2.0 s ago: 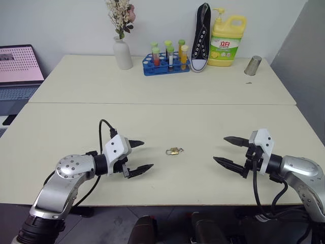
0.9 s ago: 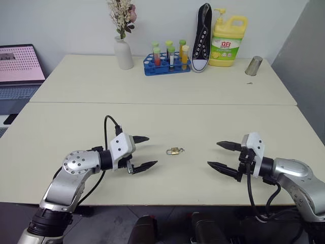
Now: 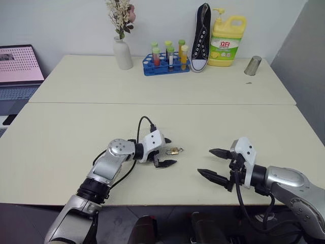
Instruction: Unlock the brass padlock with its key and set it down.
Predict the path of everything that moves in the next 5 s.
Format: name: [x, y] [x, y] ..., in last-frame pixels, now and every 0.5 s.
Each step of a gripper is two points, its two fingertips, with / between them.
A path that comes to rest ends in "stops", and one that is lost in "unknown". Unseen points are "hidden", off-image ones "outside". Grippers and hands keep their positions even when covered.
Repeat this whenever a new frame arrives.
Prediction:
brass padlock: [173, 151] [174, 151] [176, 150] [178, 148] [179, 146] [179, 146] [178, 147] [179, 149] [179, 151] stops
small metal key: [181, 150] [182, 150] [184, 149] [186, 149] [188, 146] [187, 146] [187, 147] [188, 151] [188, 154] stops
left gripper: [172, 141]/[177, 161] [176, 146]/[179, 161] [179, 145]/[180, 156] [182, 143]/[181, 152] [184, 141]/[181, 149] [183, 141]/[181, 149] [183, 142]/[180, 150] [183, 145]/[181, 153] [184, 148]/[181, 155] stops
right gripper: [209, 150]/[197, 169] [210, 152]/[199, 170] [208, 149]/[197, 167] [206, 145]/[196, 164] [201, 140]/[191, 158] [191, 141]/[183, 159] [187, 145]/[184, 152] [187, 149]/[185, 153] [187, 152]/[186, 154] stops

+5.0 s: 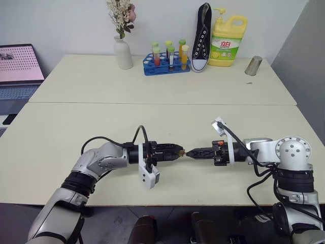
brass padlock: [179, 152] [179, 151] [179, 149] [178, 149] [177, 148] [176, 148] [188, 142] stops
left gripper: [183, 148]/[181, 156] [183, 146]/[181, 154] [183, 144]/[181, 152] [183, 144]/[181, 152] [183, 143]/[181, 151] [183, 137]/[182, 157] [176, 123]/[178, 135] [180, 131]/[180, 134] [182, 139]/[182, 141] [185, 139]/[184, 142] [187, 139]/[186, 142]
right gripper: [186, 153]/[185, 155] [186, 148]/[182, 155] [185, 142]/[178, 155] [182, 144]/[180, 151] [181, 146]/[180, 150] [180, 146]/[179, 150] [192, 141]/[190, 144] stops

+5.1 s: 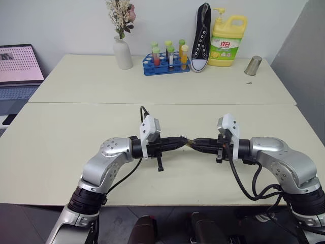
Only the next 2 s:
brass padlock: [188, 142] [187, 147] [186, 153] [184, 158] [183, 158]
left gripper: [188, 139]/[187, 142] [178, 145]/[178, 152] [167, 153]/[167, 165] [163, 153]/[163, 178] [161, 148]/[164, 173]
right gripper: [191, 141]/[190, 145] [190, 146]/[189, 151] [189, 153]/[188, 157] [187, 155]/[185, 162] [199, 152]/[196, 169]

